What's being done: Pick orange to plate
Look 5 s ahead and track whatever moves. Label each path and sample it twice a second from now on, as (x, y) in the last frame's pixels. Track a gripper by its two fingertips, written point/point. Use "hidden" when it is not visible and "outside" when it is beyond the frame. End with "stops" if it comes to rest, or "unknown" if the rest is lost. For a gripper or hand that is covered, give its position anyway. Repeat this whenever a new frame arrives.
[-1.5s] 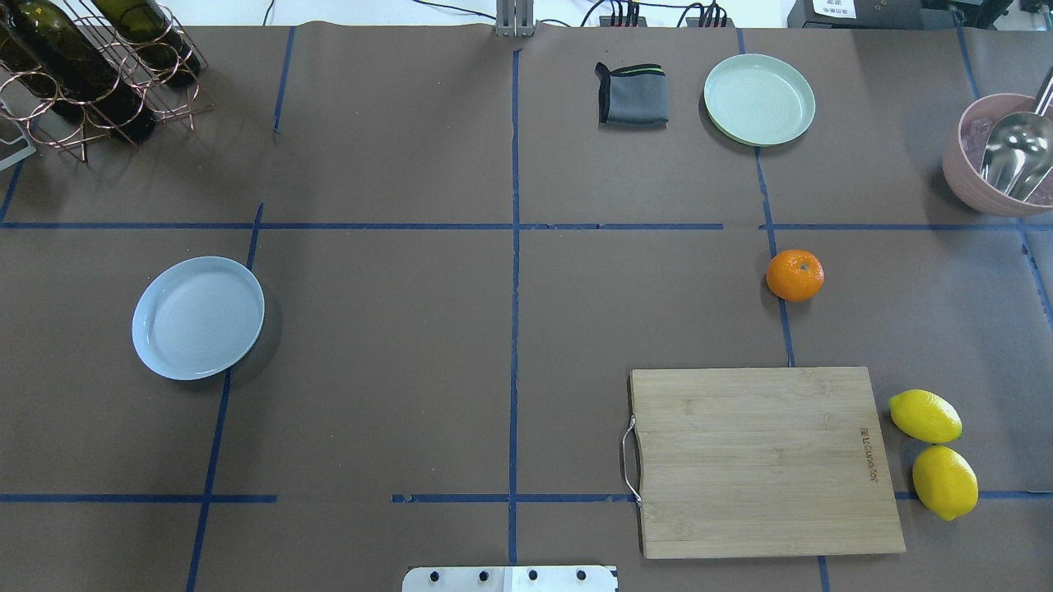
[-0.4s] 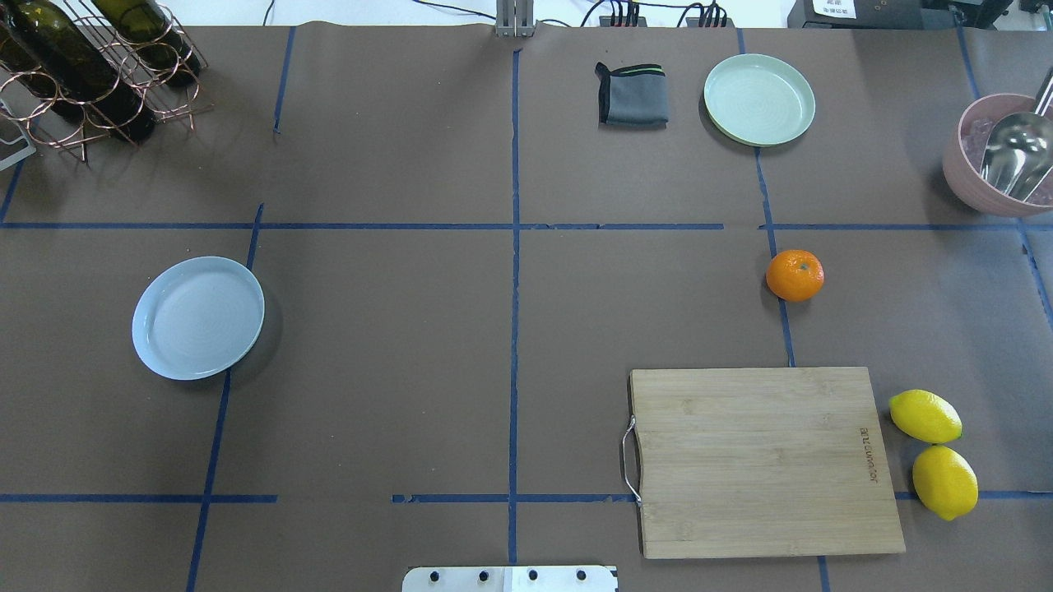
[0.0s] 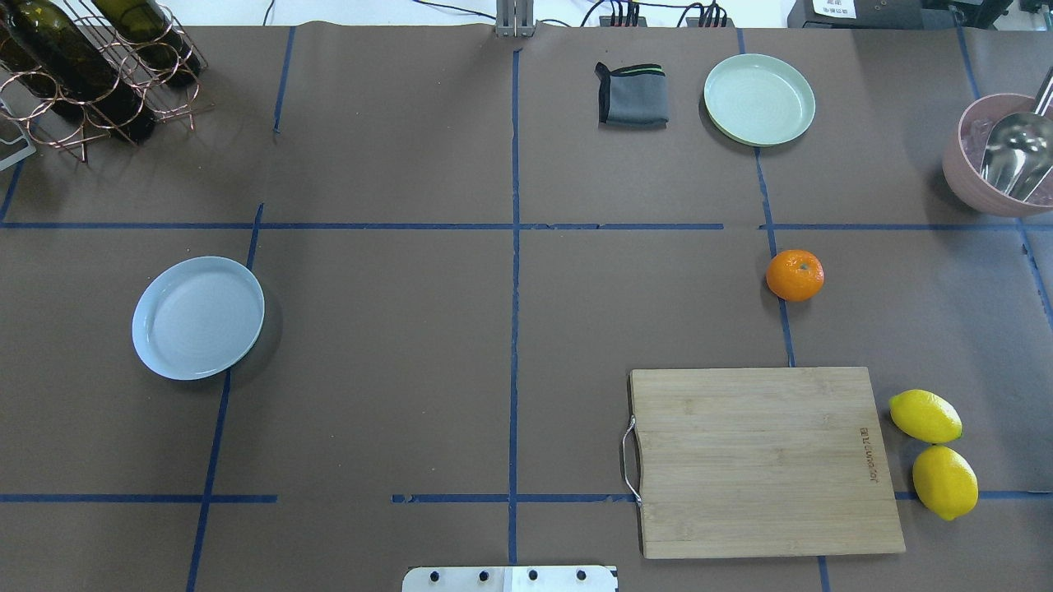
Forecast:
light blue plate: (197, 317) (197, 317) (197, 317) (197, 317) (197, 317) (229, 304) (279, 284) (397, 261) (468, 270) (506, 290) (517, 296)
robot's left gripper: outside outside/(30, 220) (104, 270)/(138, 275) (143, 302)/(170, 301) (147, 309)/(172, 309) (165, 312)/(168, 311) (208, 290)/(209, 290) (344, 247)/(345, 247) (458, 280)/(459, 280) (463, 287)/(468, 287) (404, 257)/(451, 266)

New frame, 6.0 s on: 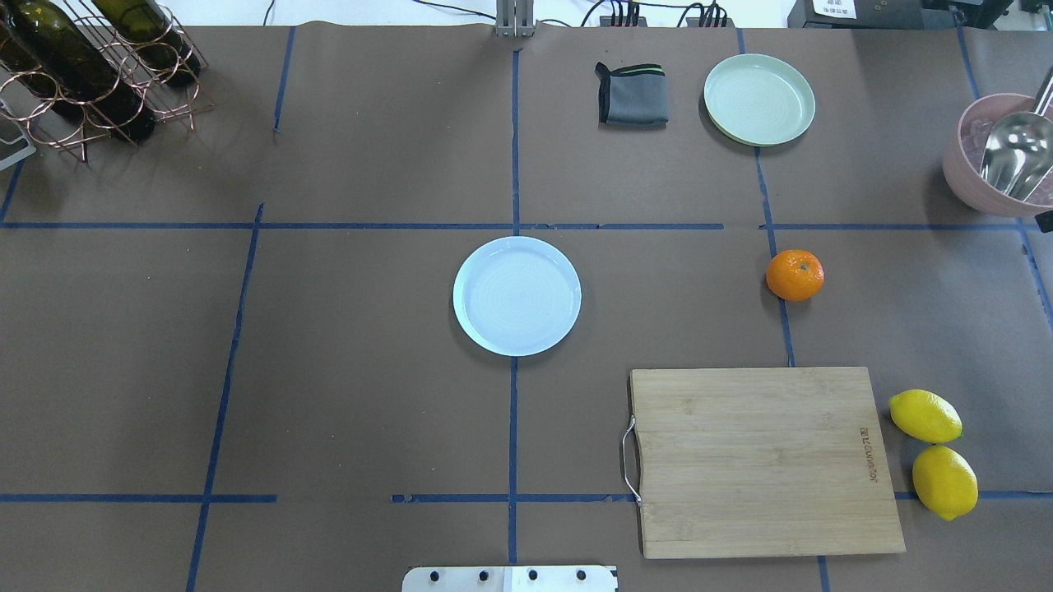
orange: (795, 275) (795, 275) (795, 275) (795, 275) (795, 275) (795, 275) (795, 275) (795, 275) (793, 274) (780, 271) (673, 263)
robot's right gripper: (1041, 223)/outside (947, 212)/(1002, 196) (837, 237)/(897, 222) (785, 266)/(844, 250) (774, 272)/(832, 255) (774, 279)/(831, 261) (773, 286)/(830, 268) (771, 290)/(827, 271) (760, 283)/(812, 266) (748, 275)/(796, 260) (642, 263)/(691, 256)

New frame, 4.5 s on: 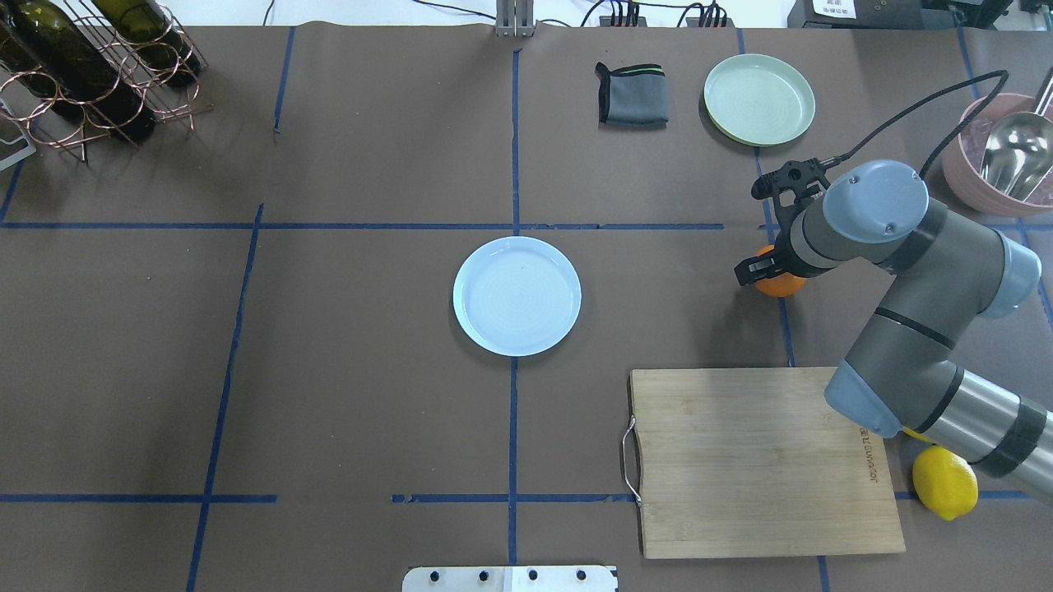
orange: (780, 271) (673, 263) (589, 265) hidden hidden hidden (517, 288) stops
robot's right gripper: (748, 275)/(796, 260) (642, 263)/(691, 256) (540, 266)/(591, 262) (495, 281)/(544, 277) (496, 288)/(546, 284) (496, 260)/(555, 256) (619, 212)/(685, 194) (865, 181)/(930, 145) outside outside outside

